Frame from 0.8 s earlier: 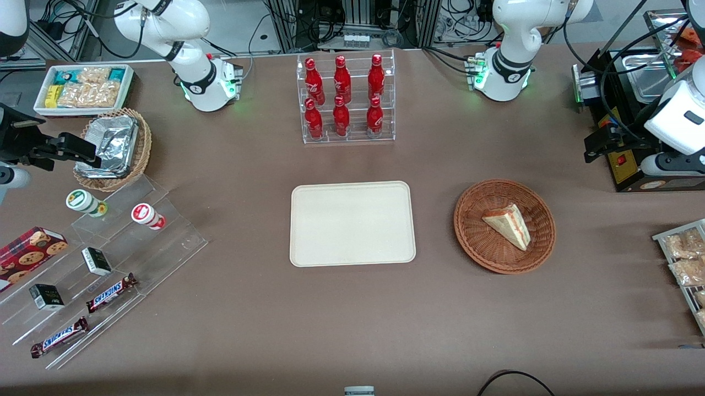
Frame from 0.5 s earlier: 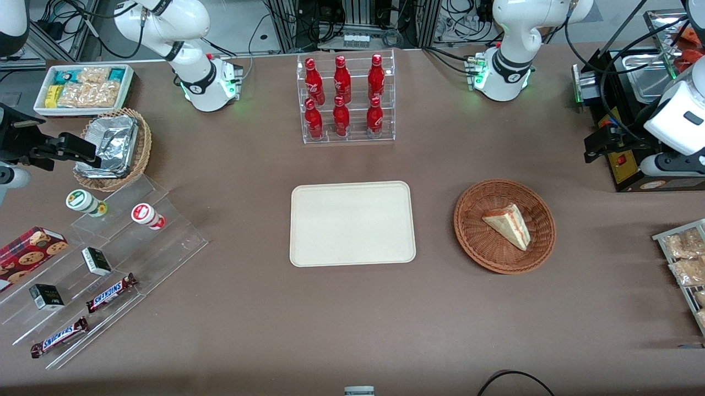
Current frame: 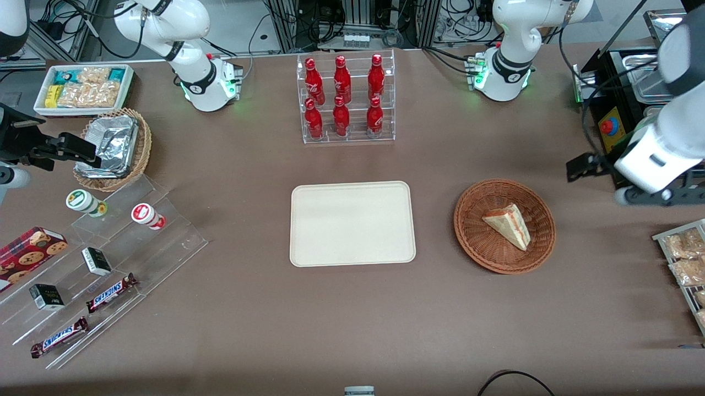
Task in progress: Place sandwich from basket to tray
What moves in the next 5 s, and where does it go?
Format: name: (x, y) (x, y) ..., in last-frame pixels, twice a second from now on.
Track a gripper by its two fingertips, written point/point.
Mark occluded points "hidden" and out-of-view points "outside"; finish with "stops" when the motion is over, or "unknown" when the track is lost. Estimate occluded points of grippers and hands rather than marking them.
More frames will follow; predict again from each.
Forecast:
triangular sandwich: (508, 225) (508, 225) (508, 225) (508, 225) (508, 225) (506, 226) (493, 226) (474, 224) (434, 223) (394, 222) (360, 221)
gripper: (571, 178)/(614, 177) (532, 214)/(567, 205) (517, 223)/(544, 206) (508, 224)/(530, 206) (500, 227)/(521, 209) (498, 223)/(509, 214) (514, 214)/(520, 209) (474, 209)/(479, 207) (407, 199)/(412, 198) (366, 199)/(371, 198) (357, 206)/(362, 206)

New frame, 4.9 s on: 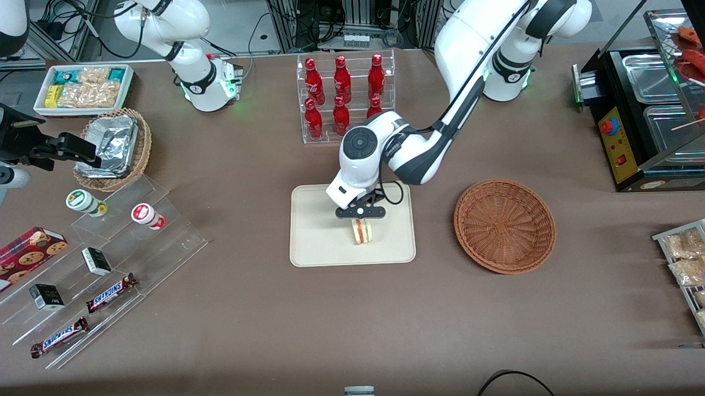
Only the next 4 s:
gripper: (358, 206)/(362, 206) (353, 207)/(358, 207) (347, 205)/(360, 206) (344, 201)/(376, 201) (406, 199)/(444, 190) (512, 181)/(555, 173) (570, 161)/(616, 158) (595, 159)/(641, 156) (595, 156)/(642, 153)

